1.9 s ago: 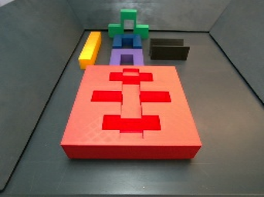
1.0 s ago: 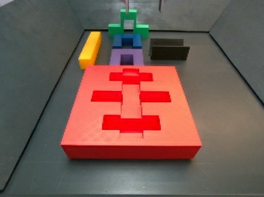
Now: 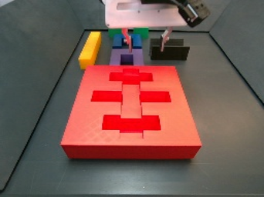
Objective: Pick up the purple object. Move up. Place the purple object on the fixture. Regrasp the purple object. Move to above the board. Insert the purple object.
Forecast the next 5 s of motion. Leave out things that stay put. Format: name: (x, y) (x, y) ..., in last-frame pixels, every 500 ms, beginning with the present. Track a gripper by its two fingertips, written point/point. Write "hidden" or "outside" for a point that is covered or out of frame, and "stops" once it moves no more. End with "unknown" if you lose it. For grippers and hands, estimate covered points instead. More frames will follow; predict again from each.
purple U-shaped block: (127, 60) (127, 60) (127, 60) (127, 60) (129, 60) (130, 59) (131, 58) (132, 49) (134, 41) (149, 28) (169, 9)
gripper: (160, 49)/(131, 51) (157, 55)/(128, 56) (157, 61)/(129, 62) (155, 66)/(128, 66) (148, 65)/(136, 65) (148, 64)/(136, 64) (148, 62)/(137, 62) (149, 48)/(137, 48) (150, 47)/(137, 47) (170, 29)/(156, 29) outside/(178, 2)

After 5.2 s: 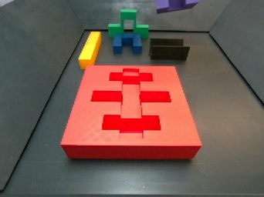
purple U-shaped block: (177, 2) (182, 2) (179, 13) (175, 24) (171, 34) (169, 39) (167, 42) stops
gripper: outside outside (202, 3)/(188, 5) (195, 17)/(182, 17) (190, 29)/(178, 29) (189, 32)/(176, 32) (192, 32)/(170, 33) (200, 26)/(172, 28) (207, 16)/(177, 20) (210, 16)/(179, 20) (214, 13)/(182, 15)

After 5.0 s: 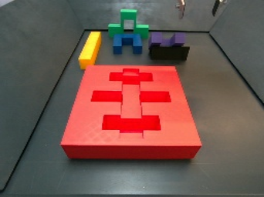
gripper: (214, 13)/(182, 15) (215, 8)/(184, 8) (206, 14)/(177, 15) (199, 24)/(171, 24) (193, 32)/(166, 33) (197, 33)/(169, 35) (193, 42)/(167, 43) (194, 40)/(168, 40) (187, 40)/(175, 39) stops

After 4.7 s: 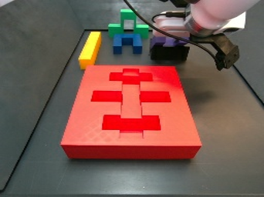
purple U-shaped block: (169, 42) (169, 39) (172, 26) hidden hidden hidden hidden hidden hidden (140, 12) (144, 60)
gripper: (187, 39)/(175, 39) (185, 40)/(174, 40) (189, 24)/(177, 24) outside outside outside outside outside outside outside (182, 43)/(155, 45)

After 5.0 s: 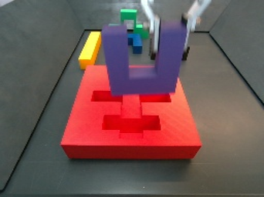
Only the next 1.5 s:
purple U-shaped block: (144, 60) (147, 95) (140, 101) (134, 108)
gripper: (182, 43)/(155, 45) (183, 83)/(157, 85) (175, 94)/(150, 95) (165, 94)/(141, 94)

